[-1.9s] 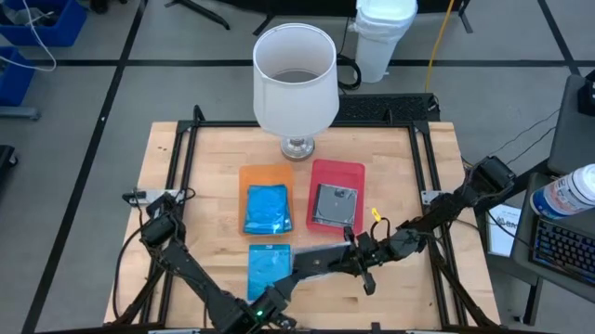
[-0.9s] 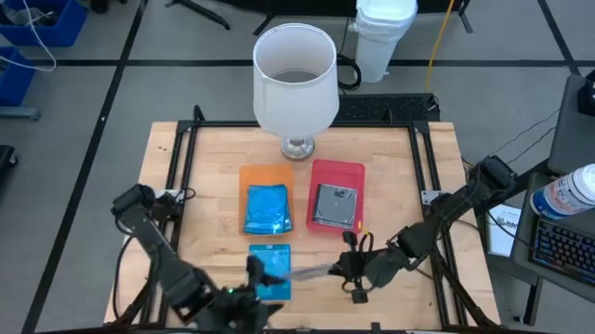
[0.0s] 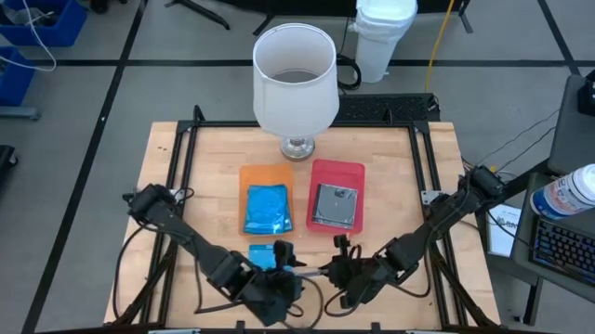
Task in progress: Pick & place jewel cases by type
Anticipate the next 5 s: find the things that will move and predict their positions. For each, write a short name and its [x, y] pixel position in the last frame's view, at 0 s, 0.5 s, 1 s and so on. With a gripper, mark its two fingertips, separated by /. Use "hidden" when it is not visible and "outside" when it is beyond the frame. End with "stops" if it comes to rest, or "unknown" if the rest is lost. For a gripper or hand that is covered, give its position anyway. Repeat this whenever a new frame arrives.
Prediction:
clear CD jewel case: [301, 274] [301, 274] [306, 275] [315, 279] [324, 296] [333, 304] [340, 279] [340, 278] [340, 268] [332, 258] [324, 249]
robot's left gripper: [307, 264]/[305, 286] [312, 262]/[310, 277] [312, 275]/[311, 278] [312, 281]/[311, 283] [319, 297]/[318, 299] [330, 303]/[329, 306] [337, 278]/[336, 281] [338, 275]/[337, 279] [331, 272]/[329, 278] [323, 266]/[317, 283] [324, 259]/[317, 278]
robot's right gripper: [319, 271]/[319, 270] [320, 273]/[320, 272] [321, 275]/[320, 273] [328, 282]/[327, 267] [358, 294]/[359, 276] [369, 299]/[371, 281] [356, 295]/[358, 276] [349, 282]/[349, 279] [353, 267]/[353, 267] [353, 256]/[353, 256] [335, 253]/[336, 252]

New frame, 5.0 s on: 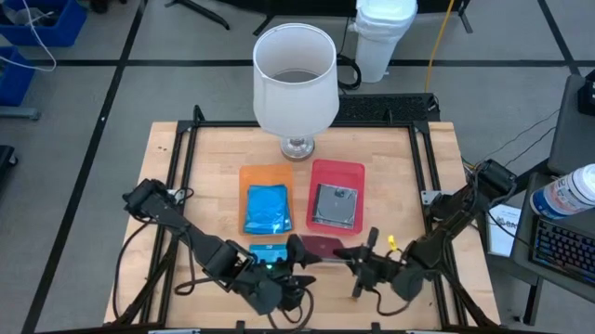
clear CD jewel case: [324, 249] [318, 252] [316, 251] [317, 254] [315, 280] [310, 315] [318, 330] [330, 323] [337, 321] [340, 323] [338, 316]
robot's left gripper: [324, 259]/[317, 278] [323, 252]/[316, 270] [321, 254]/[320, 257] [319, 262]/[318, 264] [315, 277]/[314, 279] outside outside outside [323, 331]/[321, 332] [324, 328]/[320, 332] outside
robot's right gripper: [335, 253]/[336, 252] [328, 254]/[328, 253] [326, 256]/[326, 254] [325, 263]/[326, 255] [335, 281]/[338, 263] [356, 312]/[357, 296] [354, 329]/[353, 314] [352, 328]/[351, 313] [354, 323]/[354, 320] stops

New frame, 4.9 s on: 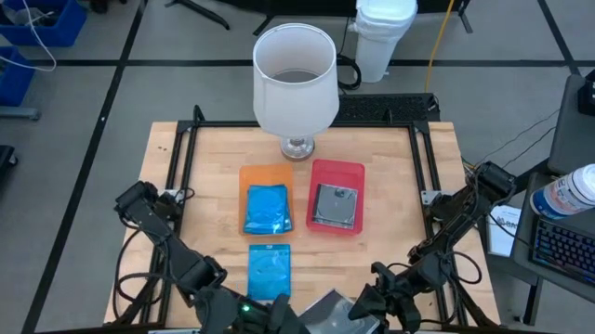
clear CD jewel case: [339, 324] [333, 286] [326, 247] [304, 232] [298, 219] [328, 199] [337, 194] [332, 197] [332, 203] [333, 210] [336, 212]
robot's left gripper: outside [276, 324]/[277, 332] [238, 298]/[237, 308] [249, 295]/[249, 295] [238, 264]/[238, 264] [240, 250]/[240, 251] stops
robot's right gripper: [351, 321]/[351, 320] [344, 310]/[344, 308] [340, 238]/[341, 237] [309, 243]/[309, 241] [307, 218]/[307, 217] [341, 194]/[341, 193] [349, 185]/[350, 185] [342, 191]/[342, 191] [344, 202]/[350, 201] [346, 204]/[356, 203] [340, 193]/[348, 191]

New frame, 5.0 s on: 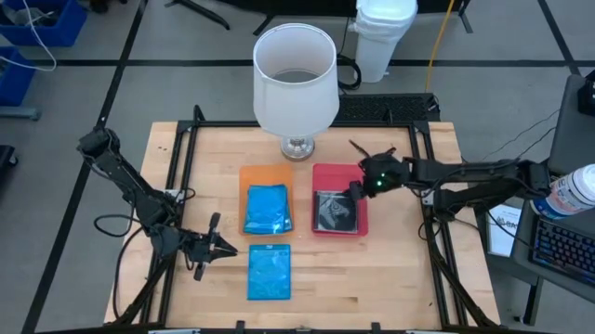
blue Blu-ray case: [270, 272] [270, 272] [270, 272] [270, 272] [270, 272] [272, 272] [274, 273] [278, 273] [282, 276] [282, 275] [278, 272]
robot's left gripper: [239, 253]/[238, 255] [234, 270]/[232, 273] [233, 292]/[233, 293] [238, 293]/[238, 294] [242, 287]/[238, 294] [250, 278]/[243, 286] [259, 281]/[253, 288] [262, 277]/[257, 285] stops
robot's right gripper: [343, 194]/[351, 193] [324, 231]/[323, 219] [310, 292]/[310, 291] [289, 297]/[289, 297] [288, 284]/[288, 284] [290, 273]/[290, 273] [288, 274]/[288, 274] [285, 286]/[285, 286] [303, 271]/[303, 271] [309, 271]/[309, 271] [300, 280]/[300, 280]

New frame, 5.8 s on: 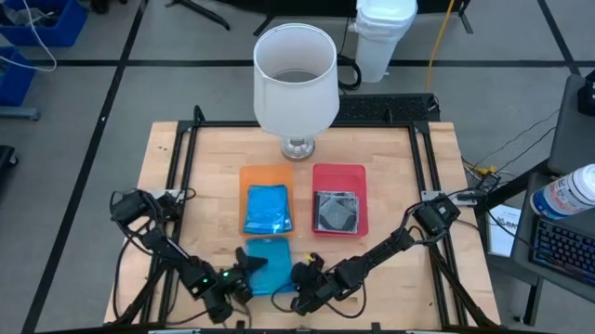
blue Blu-ray case: [271, 266] [270, 263] [262, 275] [244, 289] [237, 289] [235, 286] [238, 281] [243, 275] [246, 273] [252, 268] [256, 264]
robot's left gripper: [266, 261]/[265, 268] [267, 264]/[265, 271] [263, 280]/[263, 281] [244, 300]/[244, 299] [236, 301]/[236, 300] [237, 296]/[237, 295] [237, 295]/[237, 294] [243, 288]/[244, 287] [249, 283]/[249, 282] [253, 277]/[253, 277] [258, 271]/[258, 270]
robot's right gripper: [295, 286]/[295, 286] [292, 291]/[292, 291] [290, 294]/[290, 294] [275, 309]/[275, 309] [264, 294]/[264, 293] [259, 286]/[261, 277] [259, 282]/[261, 272] [271, 269]/[275, 257] [274, 259]/[280, 248] [275, 258]/[277, 250] [278, 264]/[278, 256]

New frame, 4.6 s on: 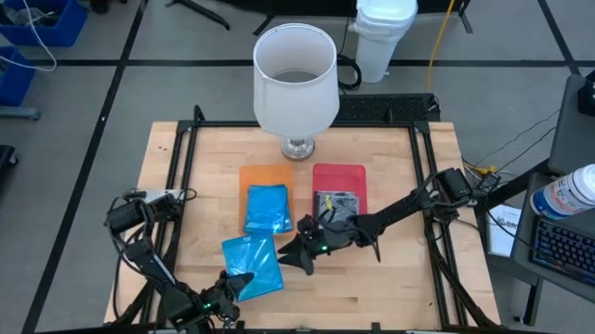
blue Blu-ray case: [253, 266] [257, 263] [262, 260] [262, 262] [261, 261] [260, 239] [259, 205] [265, 193] [262, 197] [262, 201] [263, 206]
robot's left gripper: [255, 275]/[255, 275] [259, 270]/[259, 270] [266, 266]/[266, 266] [266, 268]/[265, 267] [242, 299]/[244, 295] [224, 318]/[223, 322] [222, 311]/[221, 312] [217, 314]/[216, 316] [217, 313]/[216, 315] [216, 312]/[216, 314] [216, 305]/[216, 307]
robot's right gripper: [276, 258]/[277, 251] [278, 265]/[278, 256] [280, 270]/[279, 262] [280, 267]/[279, 266] [279, 267]/[278, 266] [274, 242]/[274, 241] [272, 218]/[273, 217] [274, 204]/[275, 204] [270, 208]/[271, 208] [271, 212]/[272, 212] [267, 214]/[270, 214]

